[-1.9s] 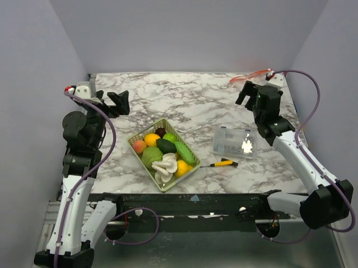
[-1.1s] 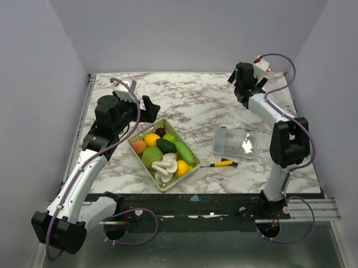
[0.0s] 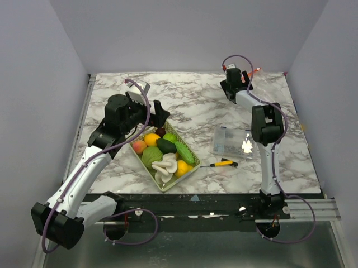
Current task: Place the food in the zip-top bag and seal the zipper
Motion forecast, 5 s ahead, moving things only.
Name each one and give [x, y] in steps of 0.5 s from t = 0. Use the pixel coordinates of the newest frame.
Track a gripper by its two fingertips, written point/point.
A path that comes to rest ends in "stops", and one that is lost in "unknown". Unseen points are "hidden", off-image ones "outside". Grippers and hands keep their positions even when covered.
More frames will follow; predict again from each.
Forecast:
clear zip-top bag with orange zipper: [256, 85] [254, 85] [252, 85] [252, 86] [228, 88] [204, 103] [194, 111] [194, 108] [194, 109] [192, 106] [185, 88]
robot's left gripper: [152, 106]/[170, 113] [153, 106]/[171, 113] [154, 107]/[172, 114] [154, 106]/[172, 113] [153, 107]/[171, 113] [158, 110]/[174, 111] [176, 121]/[181, 111] [182, 117]/[184, 108] [183, 113]/[183, 105] [186, 102]/[186, 102] [178, 85]/[178, 85]
robot's right gripper: [233, 92]/[248, 86] [226, 93]/[241, 86] [232, 101]/[245, 92] [238, 96]/[240, 95] [224, 94]/[224, 94] [214, 113]/[214, 113] [213, 109]/[213, 109] [215, 107]/[215, 107] [215, 106]/[215, 106] [213, 108]/[215, 107] [199, 101]/[215, 96]

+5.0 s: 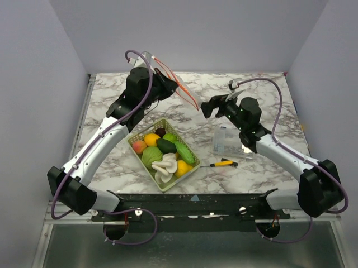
clear zip-top bag with orange zipper: [185, 88] [196, 100] [187, 94] [192, 100] [201, 105] [204, 105] [205, 106] [207, 106] [201, 89] [203, 91] [197, 111]
robot's left gripper: [178, 84]/[178, 84] [187, 98]/[187, 98] [183, 88]/[183, 88] [192, 98]/[192, 98] [205, 104]/[205, 104] [208, 105]/[208, 105] [207, 106]/[207, 106] [207, 107]/[207, 107] [177, 103]/[193, 102] [157, 135]/[174, 135] [156, 143]/[173, 143]
robot's right gripper: [200, 102]/[216, 96] [208, 102]/[224, 99] [205, 116]/[221, 112] [203, 100]/[218, 99] [208, 98]/[222, 99] [208, 100]/[221, 100] [211, 102]/[218, 101] [214, 100]/[214, 100] [213, 82]/[213, 82] [203, 88]/[203, 88] [192, 111]/[192, 111]

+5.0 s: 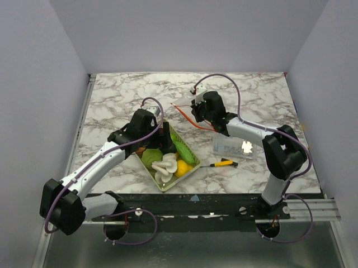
dark green avocado: [166, 146] [166, 146] [168, 146] [168, 146] [165, 147] [164, 146] [164, 146] [165, 144] [166, 132] [183, 119] [185, 106]
robot's left gripper: [156, 143]/[173, 144] [158, 138]/[175, 137] [162, 150]/[174, 139] [164, 151]/[173, 140] [160, 153]/[173, 138] [161, 151]/[173, 137] [159, 150]/[171, 140] [160, 147]/[169, 141] [160, 132]/[170, 128] [181, 112]/[189, 113] [182, 101]/[190, 102]
robot's right gripper: [192, 112]/[192, 112] [195, 112]/[195, 112] [196, 111]/[196, 111] [196, 111]/[196, 111] [196, 111]/[196, 111] [195, 111]/[195, 111] [195, 111]/[195, 111] [195, 112]/[195, 112] [193, 111]/[193, 111] [192, 105]/[192, 105] [193, 100]/[193, 100]

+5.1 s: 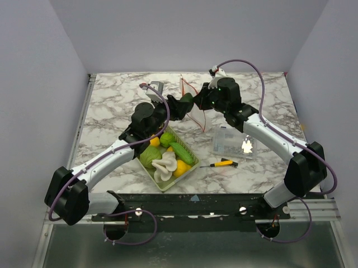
clear zip-top bag with orange zipper: [194, 104] [194, 102] [197, 99] [195, 101] [196, 105] [197, 107] [197, 107] [196, 108] [195, 107] [201, 91] [196, 108]
dark green avocado: [186, 103] [191, 105] [198, 114] [193, 116] [193, 120] [194, 121] [194, 121] [194, 122] [193, 121] [201, 109] [201, 117]
round bumpy green fruit: [167, 140] [167, 140] [167, 140] [167, 140] [167, 140] [167, 140] [167, 141] [167, 140] [168, 132] [174, 120] [177, 115]
robot's left gripper: [181, 101]/[189, 102] [186, 104]/[195, 104] [185, 104]/[200, 106] [161, 121]/[179, 124] [143, 145]/[163, 143] [153, 138]/[167, 138] [159, 137]/[173, 138] [163, 138]/[173, 138] [163, 130]/[173, 130] [167, 120]/[176, 122] [170, 115]/[178, 117]
robot's right gripper: [193, 99]/[193, 99] [194, 97]/[194, 97] [196, 90]/[196, 90] [198, 93]/[198, 93] [206, 100]/[206, 100] [206, 100]/[206, 100] [205, 100]/[205, 100] [204, 102]/[204, 102] [202, 101]/[202, 101] [204, 86]/[204, 86] [194, 102]/[194, 102]

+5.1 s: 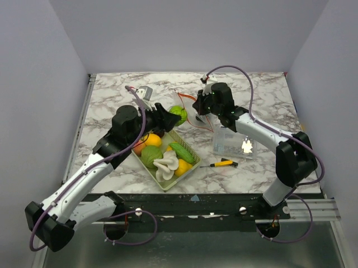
clear zip-top bag with orange zipper: [195, 111] [196, 108] [195, 106] [192, 107] [191, 104] [193, 104] [195, 104] stops
dark green avocado: [201, 118] [201, 117] [199, 116] [193, 119] [192, 117] [194, 117] [195, 117] [196, 118] [198, 120] stops
round bumpy green fruit: [178, 115] [184, 108] [189, 104] [190, 104] [190, 105] [190, 110] [190, 108] [191, 109] stops
green cucumber: [182, 152] [182, 152] [182, 152] [182, 152] [182, 152] [182, 152] [182, 152] [182, 153] [183, 154] [183, 152] [182, 145]
robot's left gripper: [171, 115]/[180, 116] [186, 98]/[194, 95] [179, 108]/[188, 104] [184, 104]/[193, 100] [175, 101]/[191, 92] [173, 107]/[189, 102] [172, 138]/[187, 130] [182, 149]/[191, 140] [178, 160]/[186, 150] [179, 157]/[183, 151] [179, 146]/[184, 140]
robot's right gripper: [194, 104]/[194, 104] [193, 99]/[193, 99] [194, 94]/[194, 94] [193, 94]/[193, 94] [193, 94]/[193, 94] [195, 95]/[195, 95] [196, 98]/[196, 98] [197, 97]/[197, 97] [199, 97]/[199, 97] [200, 97]/[200, 97] [201, 88]/[201, 88]

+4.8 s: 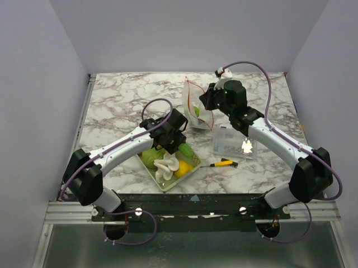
clear zip-top bag with orange zipper: [197, 105] [194, 101] [194, 108] [191, 112] [194, 107] [193, 108] [193, 109] [196, 110] [198, 113] stops
dark green avocado: [199, 121] [198, 117] [196, 123] [192, 131] [196, 122] [195, 124] [196, 127] [199, 124] stops
round bumpy green fruit: [194, 112] [191, 107] [189, 116] [182, 120] [190, 113] [189, 114] [188, 116] [191, 115] stops
green cucumber: [182, 147] [181, 139] [185, 108] [188, 96] [192, 108] [196, 118] [198, 120] [200, 117] stops
robot's left gripper: [178, 149]/[184, 143] [176, 141]/[183, 137] [184, 107]/[189, 105] [186, 98]/[191, 95] [187, 105]/[196, 100] [180, 109]/[195, 103] [165, 120]/[181, 118] [150, 139]/[168, 135] [138, 143]/[154, 141] [134, 144]/[149, 142] [139, 144]/[148, 143]
robot's right gripper: [200, 96]/[200, 96] [194, 88]/[194, 88] [189, 99]/[189, 99] [193, 95]/[193, 95] [191, 92]/[191, 92] [192, 93]/[192, 93] [194, 94]/[194, 94] [194, 94]/[194, 94] [197, 105]/[197, 105] stops

